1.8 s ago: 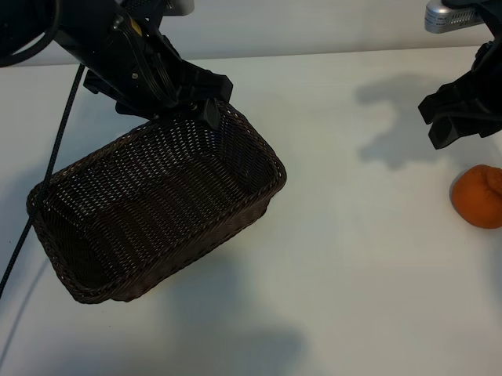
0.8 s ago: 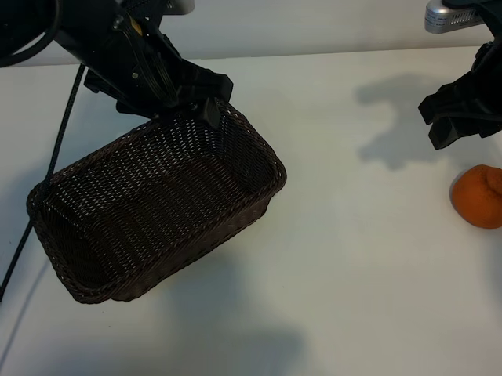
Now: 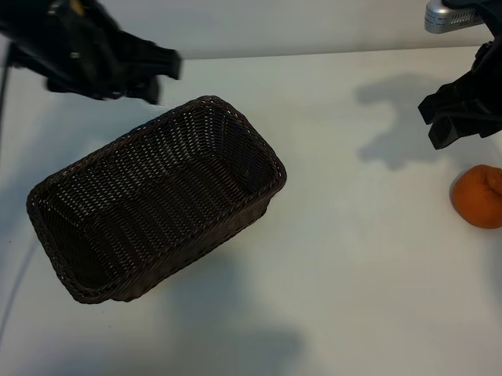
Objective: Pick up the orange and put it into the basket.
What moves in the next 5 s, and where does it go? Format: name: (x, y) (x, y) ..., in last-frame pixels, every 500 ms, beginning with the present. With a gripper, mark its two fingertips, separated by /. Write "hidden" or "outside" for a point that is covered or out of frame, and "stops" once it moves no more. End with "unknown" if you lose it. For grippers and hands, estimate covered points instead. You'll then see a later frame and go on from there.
dark brown wicker basket: (157, 199) (157, 199) (157, 199) (157, 199) (157, 199) (157, 199) (157, 199) (162, 197) (173, 195) (185, 199) (185, 195)
robot's left gripper: (107, 89)/(154, 93) (40, 162)/(91, 162) outside/(28, 205) outside/(31, 229) (6, 259)/(50, 238) (42, 262)/(83, 243) (51, 262)/(91, 244) (62, 262)/(92, 247) (79, 253)/(92, 246) (100, 249)/(110, 244) (83, 228)/(93, 223)

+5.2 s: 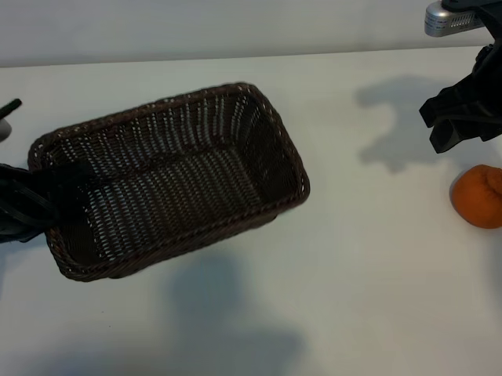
dark brown wicker basket: (169, 181) (178, 146) (206, 113) (242, 101) (256, 111) (265, 124) (275, 126) (281, 131) stops
robot's left gripper: (68, 217)/(77, 212) (81, 194)/(89, 187) (100, 136)/(108, 131) (139, 113)/(147, 109) (184, 131)/(192, 129) (175, 131)/(183, 129) (186, 133)/(194, 130) (191, 136)/(199, 133) (181, 147)/(213, 134) (148, 133)/(187, 124) (115, 95)/(157, 93)

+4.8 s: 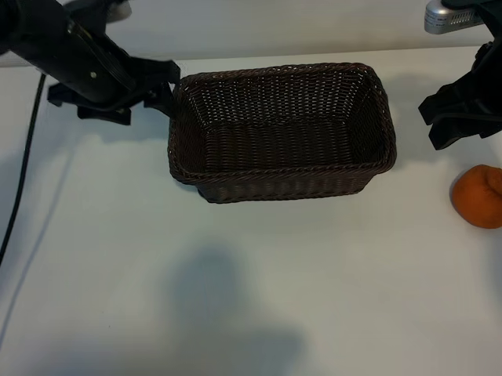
robot's left gripper: (135, 117)/(175, 110) (63, 66)/(106, 62) outside outside outside outside outside outside outside outside outside
robot's right gripper: (438, 141)/(477, 131) (438, 141)/(477, 131) (438, 140)/(477, 131) (438, 140)/(477, 130) (438, 140)/(476, 129) (438, 139)/(476, 129) (438, 139)/(476, 129) (438, 139)/(476, 129) (453, 127)/(494, 118) (475, 143)/outside (490, 162)/outside

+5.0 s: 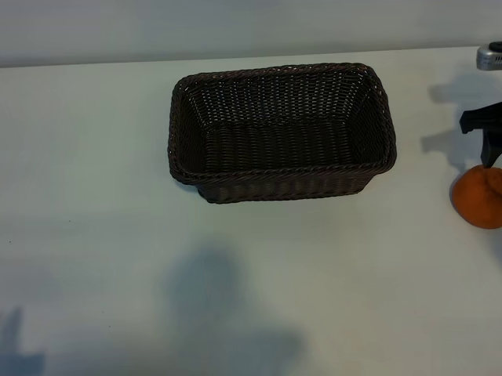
orange: (483, 197) (483, 198) (485, 197) (487, 150) (487, 88) (416, 82) (339, 93) (320, 116) (318, 131) (319, 144) (319, 146)
robot's right gripper: (490, 162)/outside (480, 180)/outside (494, 191)/(499, 191) (497, 161)/(500, 161) outside (433, 71)/(437, 70) (332, 79)/(336, 77) (319, 107)/(323, 106) (317, 125)/(321, 124) (303, 126)/(330, 118) (310, 96)/(346, 84)

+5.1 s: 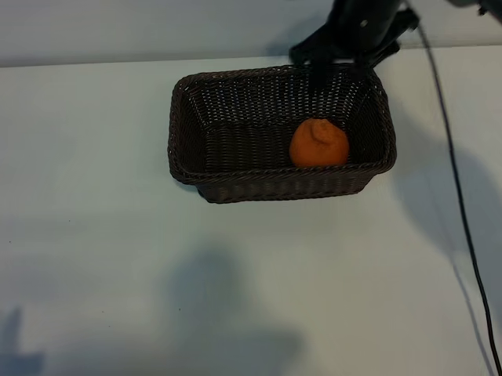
robot's right gripper: (320, 83)/(356, 71) (433, 33)/(474, 27) outside outside outside outside outside outside outside outside outside

